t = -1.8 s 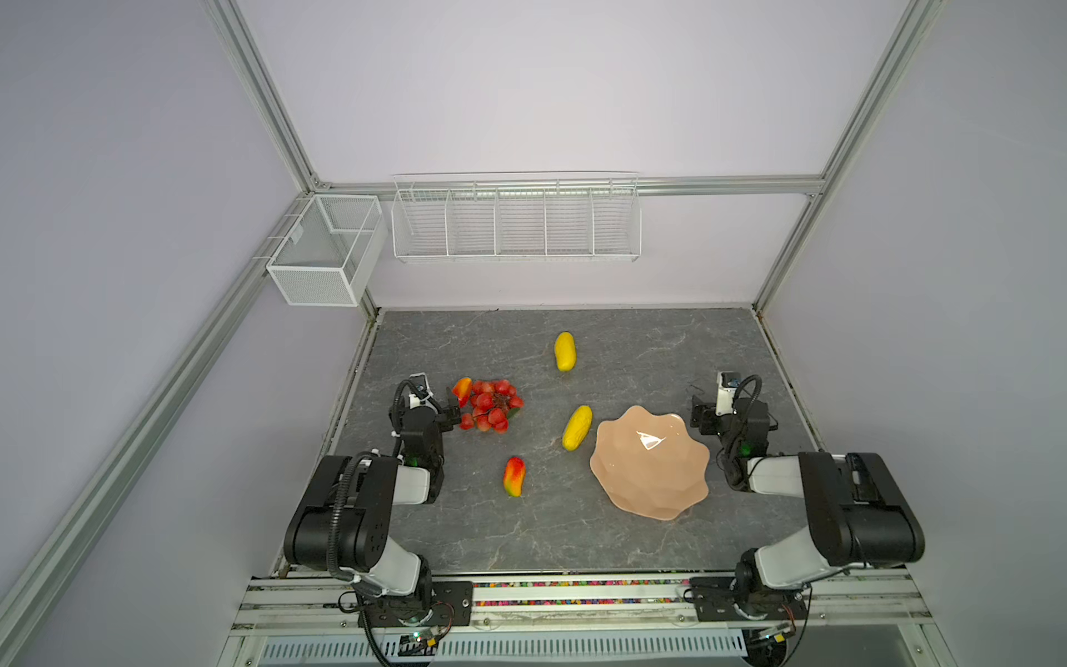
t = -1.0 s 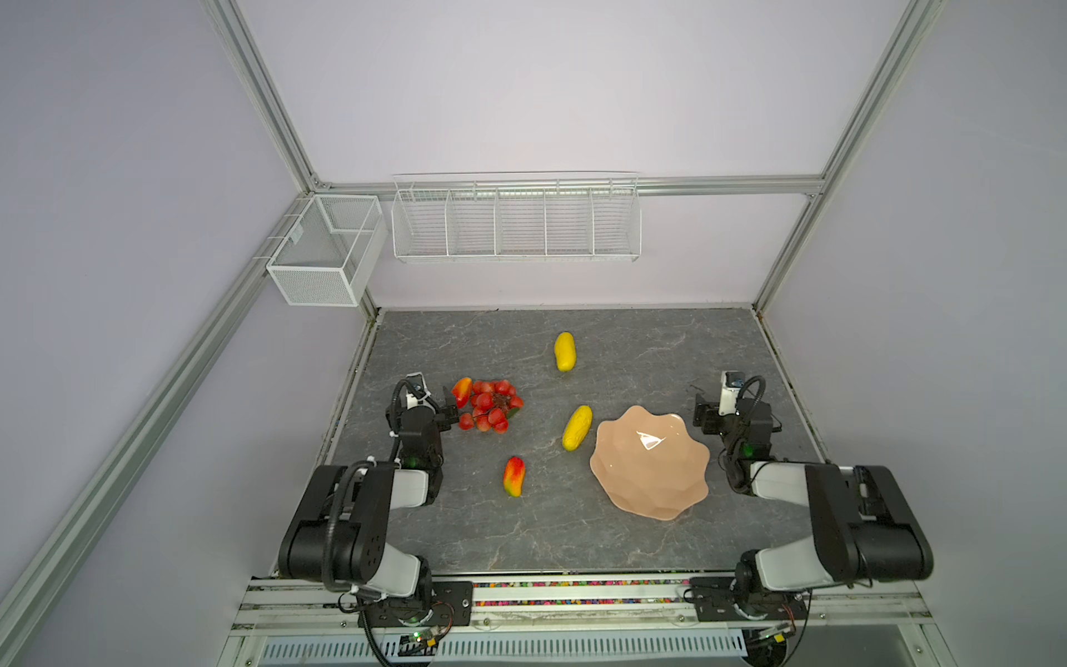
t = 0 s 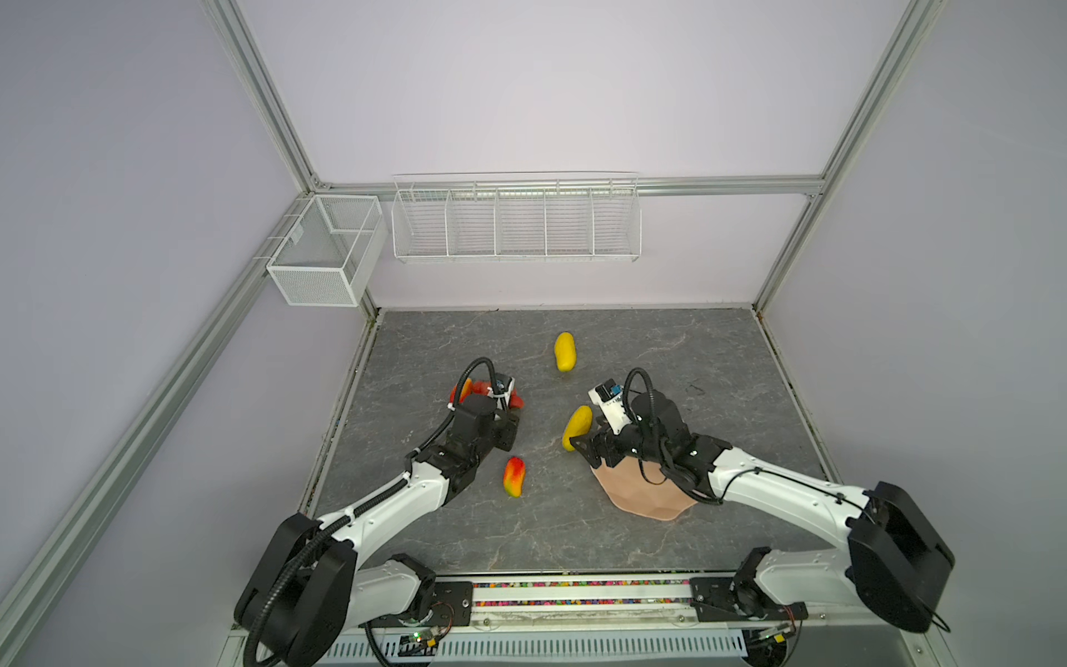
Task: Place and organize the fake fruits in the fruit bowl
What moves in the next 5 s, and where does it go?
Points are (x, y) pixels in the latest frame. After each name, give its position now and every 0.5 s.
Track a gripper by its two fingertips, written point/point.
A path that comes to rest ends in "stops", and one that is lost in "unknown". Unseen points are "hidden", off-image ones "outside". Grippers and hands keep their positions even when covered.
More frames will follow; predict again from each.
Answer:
red berry bunch: (490, 405) (490, 405) (490, 405) (490, 405) (490, 405) (490, 405) (497, 409) (549, 398) (625, 442) (651, 466) (648, 467)
left gripper: (495, 412)/(518, 417) (501, 399)/(523, 405) (503, 384)/(525, 390) (505, 383)/(528, 392) (508, 390)/(528, 401) (507, 394)/(524, 403) (511, 397)/(527, 405) (551, 386)/(566, 396) (626, 425)/(636, 438) (646, 435)/(656, 451) (598, 417)/(616, 429)
right gripper: (572, 442)/(594, 427) (572, 440)/(594, 424) (589, 439)/(610, 425) (601, 446)/(622, 433) (598, 451)/(618, 438) (593, 450)/(613, 437) (592, 450)/(612, 437) (628, 453)/(636, 436) (666, 485)/(663, 465) (674, 496)/(670, 474) (661, 484)/(661, 462)

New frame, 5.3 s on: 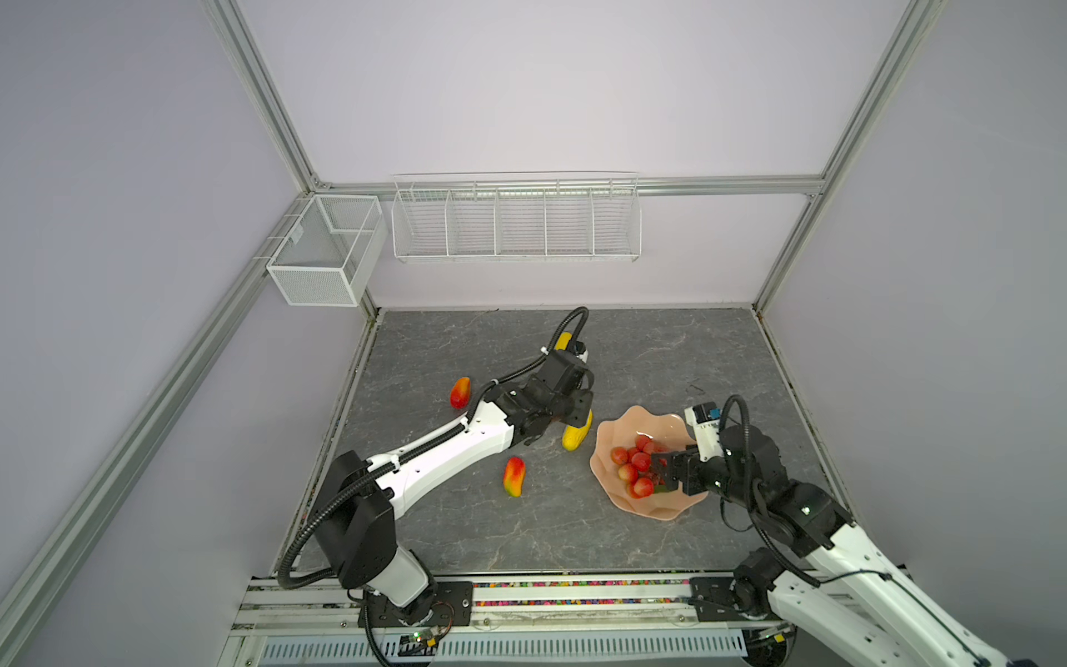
yellow mango: (577, 427) (577, 427) (576, 424) (583, 420) (617, 426) (619, 431) stops
yellow mango: (565, 352) (565, 352) (565, 352) (565, 352) (565, 352) (565, 352) hidden hidden (565, 352) (566, 353) (585, 365)
left gripper: (570, 407)/(592, 415) (566, 421)/(589, 429) (566, 420)/(586, 430) (573, 416)/(591, 428) (609, 419)/(621, 438) (607, 419)/(622, 436) (589, 394)/(608, 406) (566, 367)/(589, 374) (555, 356)/(580, 361) (556, 355)/(579, 359) (574, 365)/(593, 372)
right gripper: (654, 477)/(655, 455) (616, 446)/(632, 432) (613, 442)/(631, 429) (622, 450)/(637, 436) (639, 473)/(644, 456) (644, 473)/(647, 455) (636, 460)/(642, 443) (624, 439)/(636, 424) (617, 418)/(635, 404) (624, 416)/(642, 403) (643, 426)/(656, 412)

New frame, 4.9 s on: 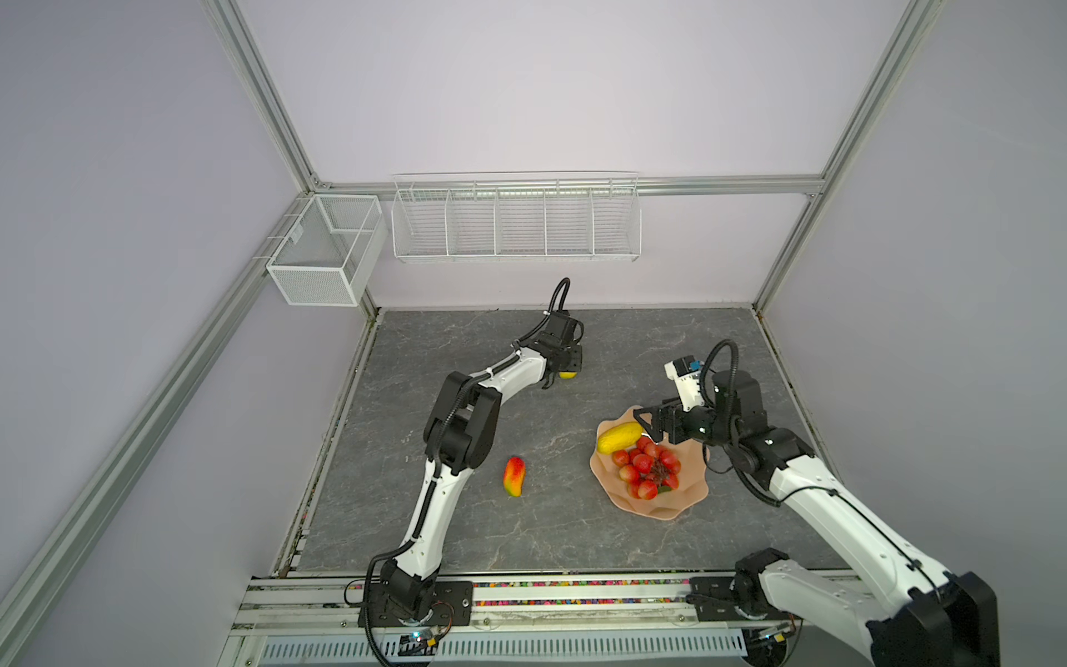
yellow mango: (568, 357) (629, 387) (672, 422) (674, 437) (670, 439) hidden (670, 439) stops
red-yellow mango: (514, 475) (514, 475) (514, 475) (514, 475) (514, 475) (514, 475) (514, 475) (522, 476) (539, 477) hidden hidden
left gripper: (558, 359)/(580, 364) (617, 384)/(629, 397) (658, 413)/(665, 429) (666, 425)/(661, 441) (627, 414)/(617, 434) (488, 415)/(496, 446) (469, 439)/(475, 472) (471, 444)/(474, 477) (499, 439)/(497, 470) (552, 429)/(541, 458) (554, 422)/(542, 452)
right gripper: (635, 417)/(652, 405) (665, 450)/(667, 431) (683, 470)/(680, 449) (682, 472)/(679, 450) (652, 469)/(647, 447) (552, 478)/(541, 456) (508, 494)/(498, 468) (518, 494)/(507, 470) (557, 497)/(546, 472) (609, 499)/(597, 473) (609, 499)/(595, 472)

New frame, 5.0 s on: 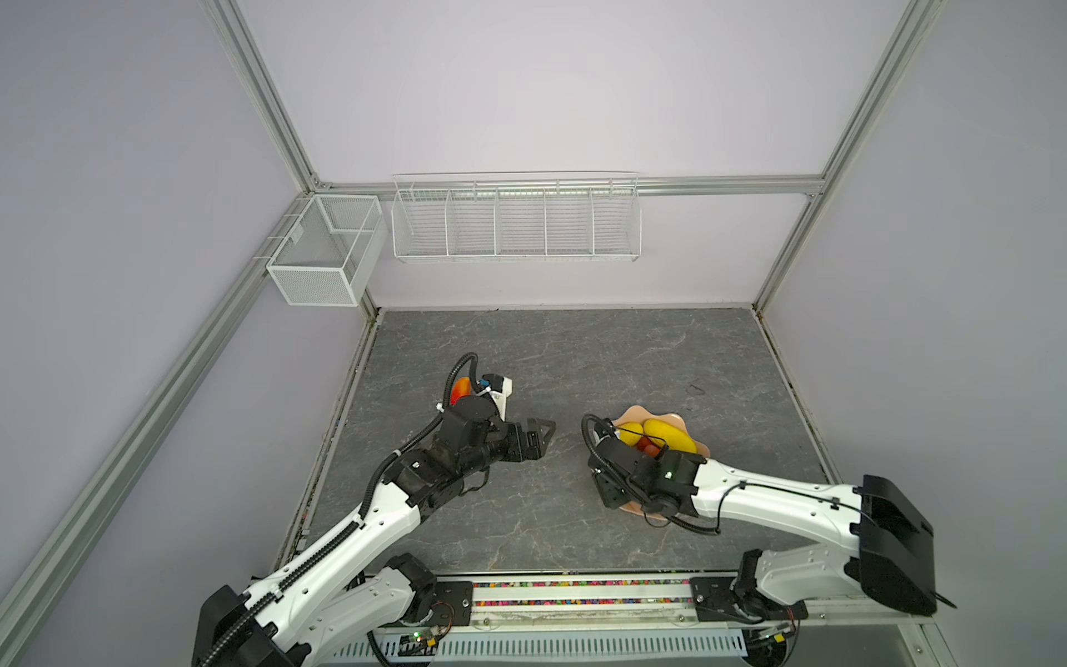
red-orange mango: (462, 392) hidden (462, 392) (462, 392) (504, 389) (632, 447) (655, 494) (654, 496) stops
left gripper: (554, 422)/(542, 452) (500, 372)/(509, 397) (467, 380)/(492, 390) (452, 392)/(477, 395) (493, 390)/(517, 394) (622, 439)/(635, 459) (644, 482)/(652, 504) (645, 486)/(651, 507) (636, 482)/(640, 508) (573, 449)/(580, 470) (439, 392)/(466, 397)
right gripper: (609, 499)/(595, 472) (580, 485)/(568, 460) (575, 469)/(562, 445) (575, 464)/(562, 440) (617, 447)/(620, 429) (677, 490)/(670, 470) (692, 507)/(684, 484) (692, 507)/(684, 484) (691, 503)/(684, 480) (690, 468)/(690, 448) (701, 402)/(713, 385)

